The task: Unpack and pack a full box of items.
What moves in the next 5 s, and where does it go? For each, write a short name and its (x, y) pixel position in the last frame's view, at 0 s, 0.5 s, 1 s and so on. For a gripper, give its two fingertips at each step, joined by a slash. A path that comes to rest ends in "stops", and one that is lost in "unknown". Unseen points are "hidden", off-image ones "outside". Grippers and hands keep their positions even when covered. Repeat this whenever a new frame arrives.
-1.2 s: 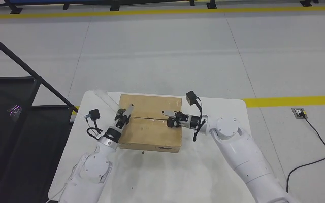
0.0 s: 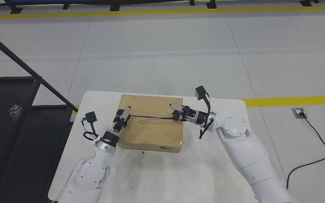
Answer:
robot's left gripper: (125, 111)/(130, 107) (107, 113)/(101, 105) (100, 122)/(93, 111) (111, 125)/(105, 117) (116, 128)/(110, 120) (116, 129)/(110, 122) (98, 131)/(87, 122) (93, 131)/(81, 122) (93, 131)/(82, 121) (95, 129)/(85, 119) (97, 128)/(87, 118)
robot's right gripper: (171, 105)/(174, 114) (175, 99)/(175, 108) (151, 106)/(159, 117) (149, 110)/(160, 119) (146, 109)/(158, 119) (131, 111)/(145, 120) (119, 109)/(134, 120) (115, 107)/(126, 121) (113, 110)/(127, 123) (122, 112)/(135, 122) (132, 109)/(143, 121)

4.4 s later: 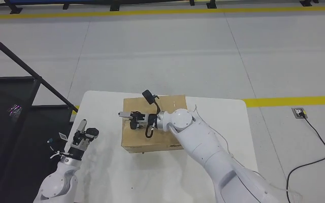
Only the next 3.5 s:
robot's left gripper: (95, 129)/(84, 120) (97, 128)/(87, 118) (99, 127)/(90, 117) (101, 126)/(92, 116) stops
robot's right gripper: (119, 113)/(133, 124) (132, 108)/(142, 120) (139, 109)/(149, 121) (145, 108)/(153, 120) (152, 107)/(160, 118) (160, 105)/(166, 117) (165, 105)/(173, 117) (175, 105)/(182, 117)

